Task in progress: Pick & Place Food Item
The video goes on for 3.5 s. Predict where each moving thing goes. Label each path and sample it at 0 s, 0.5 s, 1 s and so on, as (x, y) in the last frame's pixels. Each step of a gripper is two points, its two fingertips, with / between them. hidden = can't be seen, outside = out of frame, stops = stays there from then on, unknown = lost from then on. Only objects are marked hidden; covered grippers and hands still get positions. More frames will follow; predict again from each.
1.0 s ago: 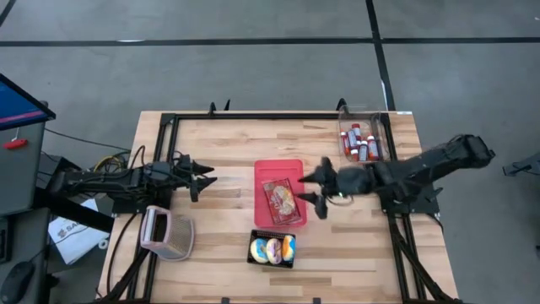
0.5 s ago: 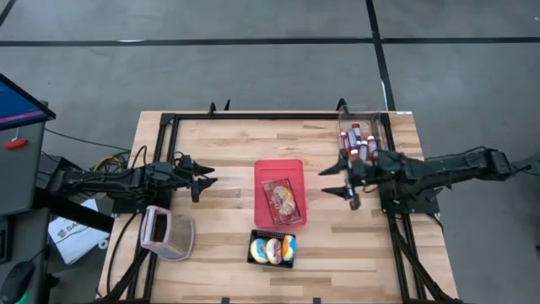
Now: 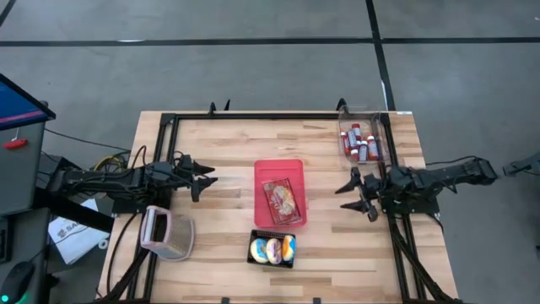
robot's right gripper: (340, 205)/(335, 192) (339, 194)/(336, 182) stops

